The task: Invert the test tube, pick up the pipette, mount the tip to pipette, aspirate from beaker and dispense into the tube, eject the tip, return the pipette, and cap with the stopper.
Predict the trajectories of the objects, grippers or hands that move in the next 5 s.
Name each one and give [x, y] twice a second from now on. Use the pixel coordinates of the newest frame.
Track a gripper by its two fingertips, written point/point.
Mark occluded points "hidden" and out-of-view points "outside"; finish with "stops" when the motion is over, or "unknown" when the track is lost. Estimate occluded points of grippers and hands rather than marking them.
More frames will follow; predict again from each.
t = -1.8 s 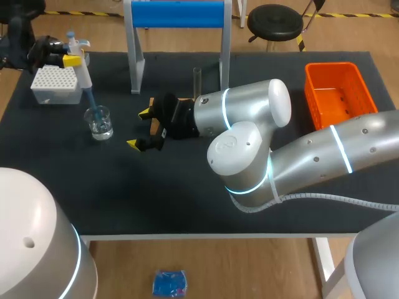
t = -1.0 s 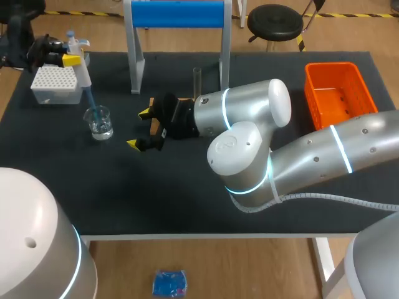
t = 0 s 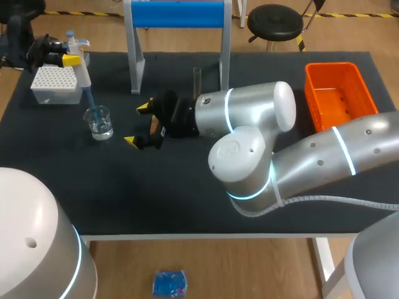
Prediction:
robot's right gripper: [125, 139]/[135, 113] [123, 110]/[135, 82] [117, 72]/[128, 44] [97, 38]/[101, 25] [82, 20]/[82, 19] [69, 24]/[69, 24] [62, 28]/[62, 28] [63, 29]/[63, 29] [63, 31]/[63, 31] stops

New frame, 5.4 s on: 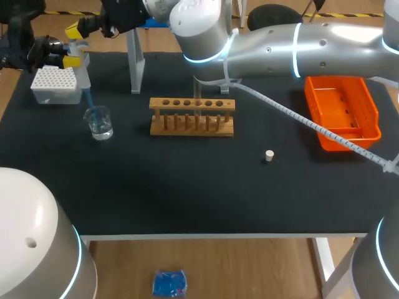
robot's right gripper: [65, 35]/[66, 35] [66, 38]/[66, 38] [67, 40]/[67, 40] [63, 35]/[63, 35] [68, 26]/[71, 12] [116, 30]/[121, 5] [174, 34]/[180, 9] [215, 55]/[217, 30] [220, 76]/[221, 50] [221, 87]/[220, 62] [224, 87]/[222, 63]

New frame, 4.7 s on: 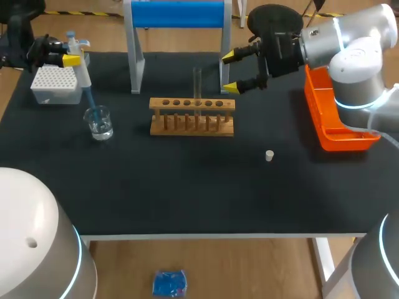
white pipette with blue tip: [82, 74] [82, 74] [82, 74] [82, 65] [82, 55] [95, 35] [125, 8] [162, 0] [184, 0] [188, 0] [188, 0]
robot's left gripper: [83, 52]/[80, 58] [83, 52]/[80, 58] [83, 52]/[80, 58] [82, 47]/[80, 53] [84, 32]/[82, 38] [93, 8]/[91, 13] outside outside outside stops

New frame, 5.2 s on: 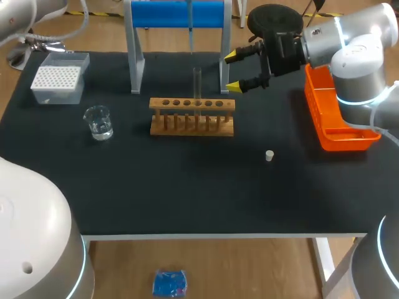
white pipette with blue tip: [188, 0] [191, 0] [196, 0] [195, 0] [194, 0] [194, 0] [195, 2] [192, 6] [191, 7] [191, 5] [193, 2]

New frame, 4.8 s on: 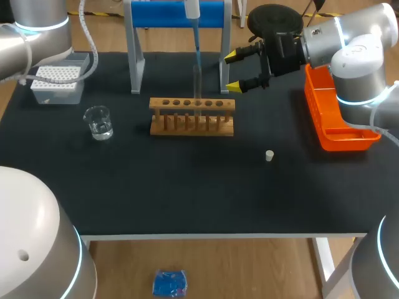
white pipette with blue tip: [192, 2] [194, 0] [193, 4] [192, 8] [192, 9] [191, 10] [191, 11] [191, 11] [192, 13] [194, 16] [193, 19]
robot's left gripper: outside outside outside outside outside outside outside outside outside outside outside/[197, 0]

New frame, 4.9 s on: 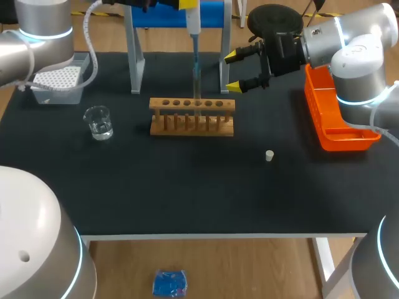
white pipette with blue tip: [193, 19] [192, 22] [193, 24] [194, 26] [195, 28] stops
robot's left gripper: outside outside/[197, 3] outside/[198, 4] [201, 1]/[199, 7] [201, 3]/[199, 9] [201, 4]/[199, 10] stops
robot's right gripper: [225, 87]/[223, 63] [225, 87]/[223, 63] [225, 87]/[223, 63] [225, 87]/[223, 63] [225, 87]/[223, 63] [225, 87]/[223, 63] [225, 87]/[223, 63] [225, 87]/[223, 63] [225, 87]/[223, 63] [225, 87]/[223, 63] [235, 65]/[235, 42]

